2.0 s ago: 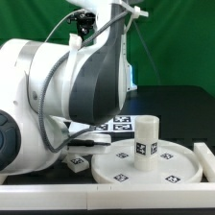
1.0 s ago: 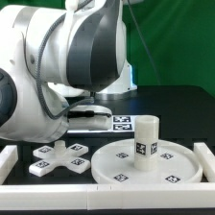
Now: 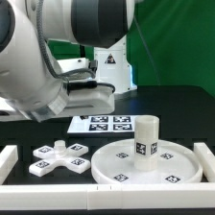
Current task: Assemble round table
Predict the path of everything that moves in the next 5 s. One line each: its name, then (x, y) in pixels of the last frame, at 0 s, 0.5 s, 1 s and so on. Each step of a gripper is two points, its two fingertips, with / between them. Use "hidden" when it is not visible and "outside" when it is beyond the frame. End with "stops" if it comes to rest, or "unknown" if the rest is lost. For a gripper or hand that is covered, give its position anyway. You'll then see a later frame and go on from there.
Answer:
gripper: (46, 119)/(80, 117) (40, 126)/(76, 124) (45, 133)/(81, 131) (41, 143)/(74, 142) (46, 143)/(79, 142) (43, 142)/(76, 141) (42, 142)/(75, 141) (41, 143)/(74, 142) (41, 146)/(73, 147) (50, 147)/(64, 147) (52, 147)/(62, 147)

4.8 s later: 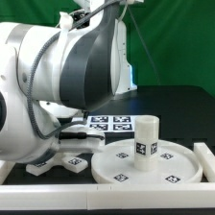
white cross-shaped table base: (57, 158) (61, 153) (68, 126) (59, 125) (56, 118) (57, 113) (53, 115) (48, 117) (42, 117) (42, 124) (46, 134)
gripper: (52, 147)/(62, 147) (53, 145)/(63, 145) (64, 122)/(74, 121) (54, 118)/(66, 118) (55, 111)/(66, 110) (56, 109)/(66, 109) (47, 112)/(58, 113) (49, 115)/(59, 115) (39, 114)/(49, 115) (40, 118)/(50, 118) (46, 135)/(56, 136)

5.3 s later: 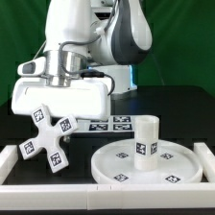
white cross-shaped table base: (48, 138) (43, 158) (38, 162) stops
gripper: (50, 141)/(60, 142) (48, 141)/(65, 143) (48, 134)/(78, 136) (45, 120)/(79, 118) (40, 119)/(74, 117) (28, 114)/(63, 114) (25, 117)/(60, 119) (47, 124)/(80, 118) (47, 122)/(79, 114) (39, 124)/(75, 116) (22, 136)/(59, 130)

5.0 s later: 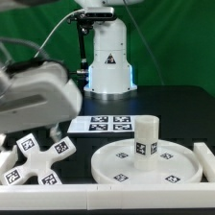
white cross-shaped table base: (38, 162) (38, 162) (38, 162) (38, 162) (39, 162) (40, 162) (44, 158) (47, 155) (44, 157) stops
gripper: (22, 136)/(59, 130) (14, 147)/(51, 140) (15, 154)/(51, 151) (17, 151)/(52, 151) (18, 153)/(52, 155) (27, 159)/(60, 161) (26, 155)/(59, 156) (27, 141)/(61, 142) (50, 165)/(86, 168) (47, 168)/(83, 171) (43, 161)/(79, 164)

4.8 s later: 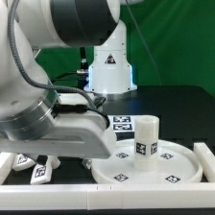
white cross-shaped table base: (45, 158) (45, 158) (45, 158) (45, 158) (45, 158) (45, 158) (45, 158) (46, 158) (46, 158) (48, 144) (51, 127)
gripper: (45, 163)/(81, 166) (41, 157)/(77, 159) (34, 149)/(68, 152) (26, 137)/(53, 145) (24, 142)/(50, 150) (33, 149)/(58, 158) (32, 147)/(56, 156) (31, 147)/(54, 156) (35, 149)/(58, 158) (39, 150)/(55, 157) (45, 132)/(63, 137)

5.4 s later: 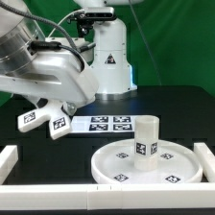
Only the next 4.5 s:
white cross-shaped table base: (52, 113) (91, 98) (114, 95) (130, 96) (146, 96) (150, 101) (150, 103) (149, 103) (148, 107) (148, 110)
gripper: (46, 108)/(67, 111) (75, 94)/(99, 96) (90, 98)/(114, 100) (118, 94)/(142, 96) (131, 93)/(155, 95) (139, 100)/(163, 102) (138, 101)/(162, 103) (137, 101)/(161, 103) (136, 103)/(159, 105) (136, 108)/(160, 111)

